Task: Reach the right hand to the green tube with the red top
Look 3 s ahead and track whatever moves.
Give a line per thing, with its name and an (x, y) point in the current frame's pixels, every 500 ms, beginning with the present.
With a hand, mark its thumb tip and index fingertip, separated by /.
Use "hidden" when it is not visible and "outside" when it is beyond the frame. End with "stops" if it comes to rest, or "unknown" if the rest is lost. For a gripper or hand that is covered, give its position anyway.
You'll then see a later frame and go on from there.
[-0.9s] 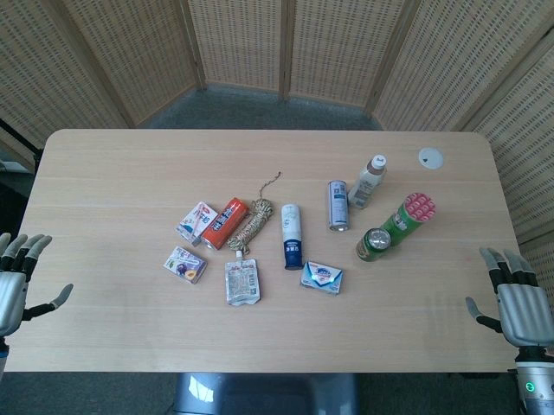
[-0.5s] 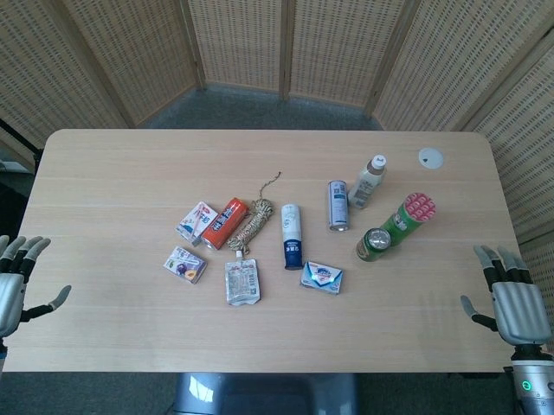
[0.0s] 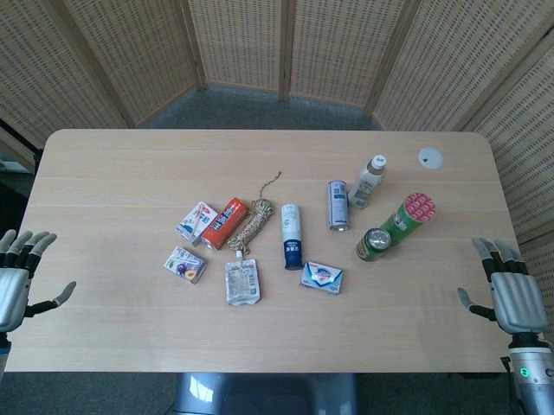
left robot hand: (74, 283)/(56, 235) (69, 282)/(49, 234) (66, 284)/(45, 236) (63, 286)/(42, 238) (59, 288)/(36, 240) (55, 290)/(30, 242) (56, 289)/(30, 242)
right robot hand: (460, 289)/(474, 239) (427, 271)/(448, 218) (415, 251)/(435, 201) (414, 239)/(433, 190) (407, 229)/(425, 180) (402, 224)/(416, 174) (401, 222)/(412, 183)

